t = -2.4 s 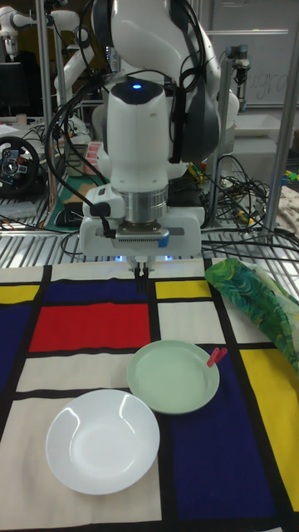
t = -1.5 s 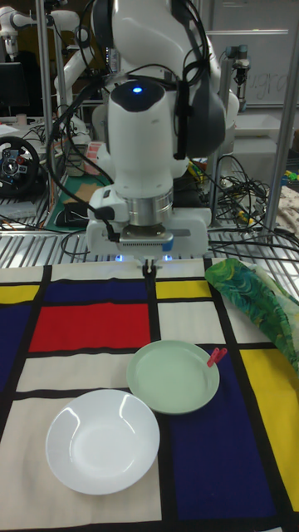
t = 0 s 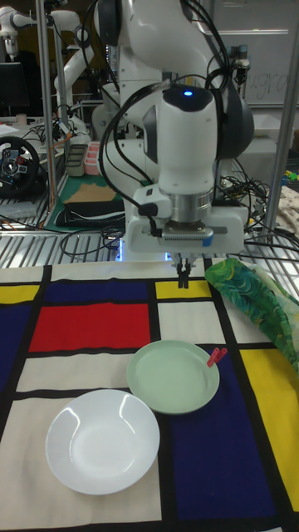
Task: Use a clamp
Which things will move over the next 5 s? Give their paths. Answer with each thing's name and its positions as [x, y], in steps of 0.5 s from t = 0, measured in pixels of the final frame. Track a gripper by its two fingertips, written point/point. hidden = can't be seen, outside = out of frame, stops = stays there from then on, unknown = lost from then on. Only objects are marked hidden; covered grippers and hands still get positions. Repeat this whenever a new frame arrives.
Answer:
robot gripper: [181, 287]/[186, 287] [181, 287]/[186, 287] [181, 287]/[186, 287] [185, 287]/[190, 287] [193, 287]/[198, 287] [203, 302]/[208, 302] [212, 316]/[217, 317] [220, 329]/[225, 329] [220, 332]/[225, 332] [220, 335]/[224, 335] [219, 337]/[224, 338]

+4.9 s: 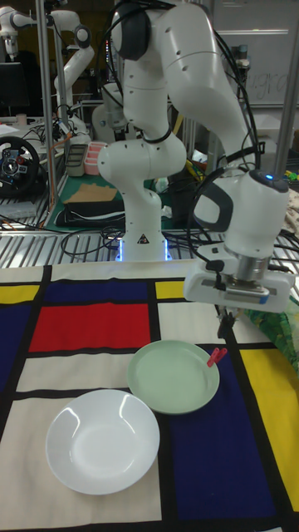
robot gripper: [220, 337]/[224, 338] [219, 337]/[224, 338] [222, 341]/[227, 342] [224, 343]/[229, 344] [225, 343]/[229, 344] [226, 344]/[230, 345] [224, 344]/[228, 345] stops

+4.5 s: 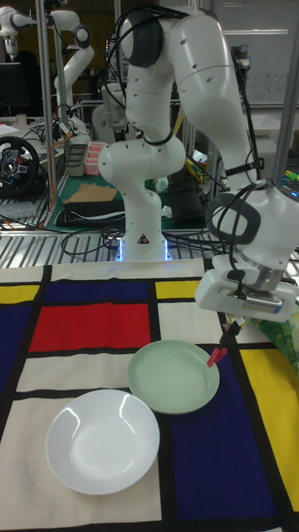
robot gripper: [222, 344]/[226, 345] [222, 344]/[226, 345] [214, 343]/[235, 347] [207, 342]/[243, 348] [206, 345]/[245, 352] [206, 350]/[245, 357] [205, 351]/[244, 359] [204, 353]/[242, 360] [203, 354]/[241, 361] stops

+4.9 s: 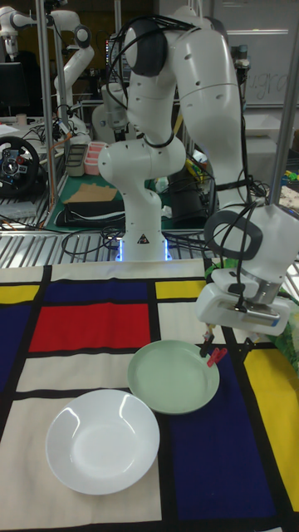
red clothespin: [217, 357] [216, 358] [216, 359] [216, 358] [217, 355] [217, 353] [220, 352] [215, 354] [199, 359] [183, 363] [171, 364]
robot gripper: [203, 356]/[241, 363] [209, 356]/[235, 361] [214, 357]/[229, 360] [217, 356]/[225, 358] [218, 353]/[226, 355] [218, 351]/[226, 353] [220, 351]/[228, 353] [214, 354]/[223, 355] [197, 359]/[206, 360] [180, 365]/[190, 366] [168, 366]/[177, 367]

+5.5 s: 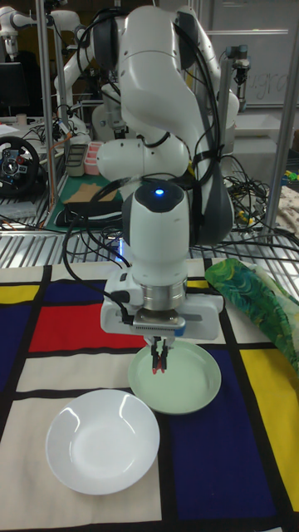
red clothespin: [159, 365] [155, 363] [150, 361] [142, 360] [121, 364] [100, 367] [80, 372] [59, 380] [39, 389] [40, 392] [41, 396]
robot gripper: [155, 368]/[164, 369] [150, 366]/[160, 367] [146, 365]/[155, 365] [138, 364]/[147, 365] [116, 367]/[126, 367] [95, 369]/[105, 369] [74, 373]/[83, 372] [52, 382]/[62, 380] [29, 390]/[40, 387] [30, 393]/[41, 390] [32, 397]/[42, 394]

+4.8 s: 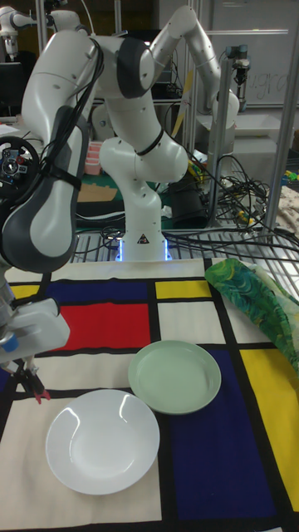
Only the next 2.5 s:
red clothespin: [40, 394] [42, 399] [44, 403] [46, 407] [48, 411] [49, 413]
robot gripper: [31, 395]/[41, 392] [33, 400]/[43, 396] [34, 404]/[44, 401] [35, 408]/[45, 405] [36, 412]/[45, 410] [36, 415]/[46, 412]

